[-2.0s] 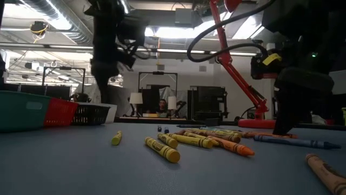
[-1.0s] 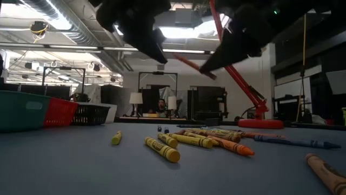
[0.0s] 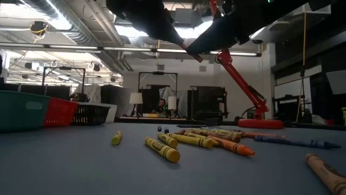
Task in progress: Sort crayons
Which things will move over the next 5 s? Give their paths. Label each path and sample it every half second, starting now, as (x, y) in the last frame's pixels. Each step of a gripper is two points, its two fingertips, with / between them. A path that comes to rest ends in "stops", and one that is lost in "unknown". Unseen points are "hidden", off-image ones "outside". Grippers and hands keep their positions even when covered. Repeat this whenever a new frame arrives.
orange crayon: (188, 50) (184, 57) (137, 72) (105, 78) (97, 90) hidden hidden hidden hidden hidden hidden
robot's left gripper: (181, 42)/(181, 42) (176, 48)/(176, 48) (138, 68)/(138, 68) (106, 79)/(106, 79) (98, 83)/(99, 84) (109, 86)/(112, 87) (118, 80)/(122, 78) (106, 66)/(113, 62) (115, 86)/(126, 79) (105, 128)/(117, 124) (110, 139)/(122, 136)
robot's right gripper: (188, 52)/(188, 52) (187, 51)/(188, 53) (195, 64)/(196, 65) (199, 70)/(200, 70) stops

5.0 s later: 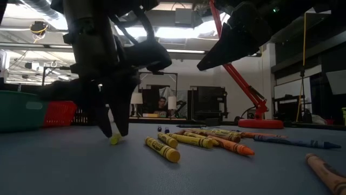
yellow-green crayon: (116, 138) (111, 136) (106, 135) (107, 109) (107, 83) (100, 79) hidden hidden hidden hidden hidden
robot's left gripper: (110, 139)/(122, 136) (109, 142)/(116, 141) (110, 136)/(110, 136) (124, 81)/(125, 81) (111, 78)/(112, 78) (98, 80)/(98, 81) (96, 81)/(96, 82) (97, 81)/(98, 82) stops
robot's right gripper: (198, 69)/(200, 70) (198, 69)/(200, 70) (199, 70)/(200, 71) (201, 73)/(202, 73) (204, 76)/(205, 76) (218, 84)/(214, 86) (252, 91)/(238, 95) (295, 71)/(266, 82) outside/(294, 56) (342, 52)/(291, 64) (343, 128)/(289, 125)

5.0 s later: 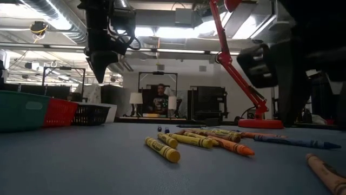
tan crayon: (329, 175) (331, 177) (307, 175) (256, 141) (190, 80) (114, 46) (48, 40) (37, 58) (26, 76) hidden hidden
robot's left gripper: (99, 81)/(101, 82) (99, 81)/(101, 82) (103, 81)/(105, 82) (111, 76)/(112, 77) (107, 47)/(107, 46) (99, 29)/(98, 26) (100, 27)/(99, 24) (102, 28)/(101, 26) stops
robot's right gripper: (343, 128)/(289, 125) outside/(290, 176) (322, 186)/(308, 182) (287, 145)/(280, 143) (212, 98)/(209, 97) (129, 35)/(129, 36) (59, 55)/(60, 55) (43, 74)/(45, 74) (42, 86)/(44, 85) (41, 87)/(50, 86) (71, 96)/(76, 95)

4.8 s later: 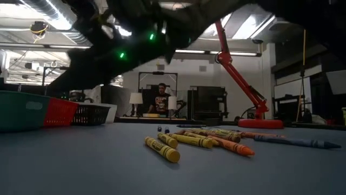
yellow crayon: (162, 150) (162, 150) (162, 150) (162, 150) (169, 146) (176, 144) (178, 145) (147, 101) (109, 64) (76, 58) (65, 61)
robot's left gripper: (101, 28)/(101, 26) (104, 30)/(103, 27) (123, 44)/(121, 41) (157, 72)/(151, 67) (157, 123)/(149, 122) (151, 153)/(142, 155) (146, 154)/(145, 155) (117, 107)/(116, 107) (98, 56)/(97, 56) (56, 55)/(56, 55) (51, 56)/(50, 56)
robot's right gripper: (48, 88)/(56, 87) (121, 93)/(120, 91) (197, 72)/(189, 71) (263, 86)/(256, 83) (277, 110)/(272, 105) (273, 110)/(268, 108) (279, 109)/(272, 109) stops

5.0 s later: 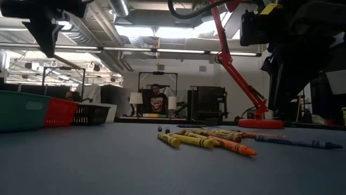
yellow crayon: (65, 61) (50, 79) hidden hidden hidden hidden hidden hidden hidden hidden hidden
blue crayon: (298, 142) (298, 142) (298, 142) (298, 142) (296, 143) (294, 143) (274, 130) (213, 96) (153, 54) (144, 48) (142, 44)
brown crayon: (215, 135) (215, 135) (215, 135) (215, 135) (215, 135) (215, 135) (212, 135) (208, 135) stops
robot's left gripper: (51, 56)/(50, 56) (36, 73)/(36, 73) (33, 80)/(30, 83) (47, 86)/(46, 88) (53, 87)/(52, 89) (76, 87)/(77, 88) (110, 72)/(111, 69) (125, 40)/(121, 34) (122, 35)/(117, 29) stops
robot's right gripper: (279, 108)/(274, 110) (278, 108)/(274, 110) (306, 106)/(298, 108) (310, 118)/(303, 118) (311, 151)/(305, 145) (309, 150)/(308, 149) (299, 142)/(298, 142) (229, 102)/(229, 102) (153, 54)/(153, 54) (152, 56)/(153, 57) (154, 58)/(155, 58)

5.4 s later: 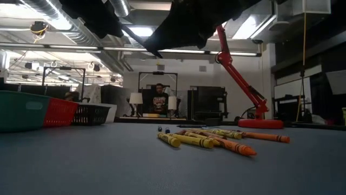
robot's left gripper: (122, 35)/(118, 29) (128, 28)/(124, 22) (127, 26)/(126, 25) (126, 27)/(125, 26) (77, 28)/(76, 27) outside outside outside outside (9, 48)/(1, 38) (23, 49)/(15, 39)
robot's right gripper: (147, 48)/(147, 49) (145, 46)/(146, 47) (145, 46)/(145, 47) (144, 45)/(145, 47) (149, 56)/(154, 60) (161, 69)/(163, 73) (161, 69)/(163, 73) (172, 83)/(176, 86) (201, 112)/(209, 112) (201, 142)/(209, 140) (204, 143)/(208, 142)

